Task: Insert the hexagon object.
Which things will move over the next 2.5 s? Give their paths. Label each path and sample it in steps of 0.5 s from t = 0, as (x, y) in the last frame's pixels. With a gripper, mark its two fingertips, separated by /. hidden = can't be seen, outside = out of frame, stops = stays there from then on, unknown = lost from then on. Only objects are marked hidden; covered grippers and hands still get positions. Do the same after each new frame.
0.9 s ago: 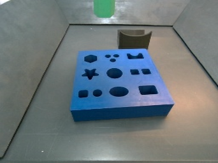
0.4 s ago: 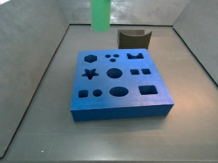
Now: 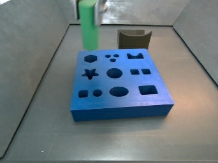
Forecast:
green hexagonal peg: (89, 25) (83, 39) (88, 42) (90, 47) (92, 52) (93, 56)
blue board with shaped holes: (119, 84) (119, 84) (119, 84) (121, 85) (122, 86) (123, 87)
gripper: (96, 23)/(81, 18) (88, 38)/(77, 35) (92, 41)/(81, 37) (95, 42)/(84, 39) (95, 52)/(85, 50) (99, 56)/(89, 53)

